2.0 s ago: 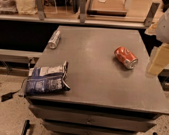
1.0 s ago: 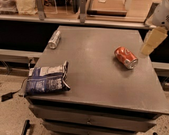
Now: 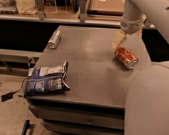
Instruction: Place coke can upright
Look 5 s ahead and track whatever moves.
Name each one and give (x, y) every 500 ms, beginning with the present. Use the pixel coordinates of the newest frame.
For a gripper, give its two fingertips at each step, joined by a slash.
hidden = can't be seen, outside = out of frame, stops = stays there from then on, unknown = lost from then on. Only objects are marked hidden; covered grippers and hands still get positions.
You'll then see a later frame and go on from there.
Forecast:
red coke can: (126, 58) (126, 58) (126, 58) (127, 58) (128, 58) (130, 57) (131, 55) (136, 50) (139, 48) (137, 48) (133, 46)
robot gripper: (113, 50)/(140, 38) (109, 52)/(138, 42) (109, 54)/(136, 43) (111, 56)/(134, 46) (114, 57)/(131, 49) (117, 57)/(130, 50) (119, 54)/(131, 48) (122, 49)/(132, 41) (124, 47)/(132, 38) (122, 47)/(129, 37) (120, 45)/(124, 32)

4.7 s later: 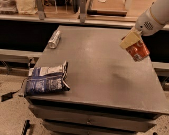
red coke can: (135, 48) (132, 44) (128, 45) (122, 49) (120, 49) (118, 50) (117, 51) (115, 53) (113, 55) (111, 55) (113, 56)
robot gripper: (121, 47)/(128, 36) (119, 45)/(123, 30) (116, 45)/(119, 31) (114, 46)/(117, 33) (112, 46)/(115, 33) (111, 48)/(115, 35) (110, 50)/(113, 36) (108, 52)/(110, 39) (106, 55)/(107, 41) (104, 56)/(106, 41) (107, 64)/(110, 36)

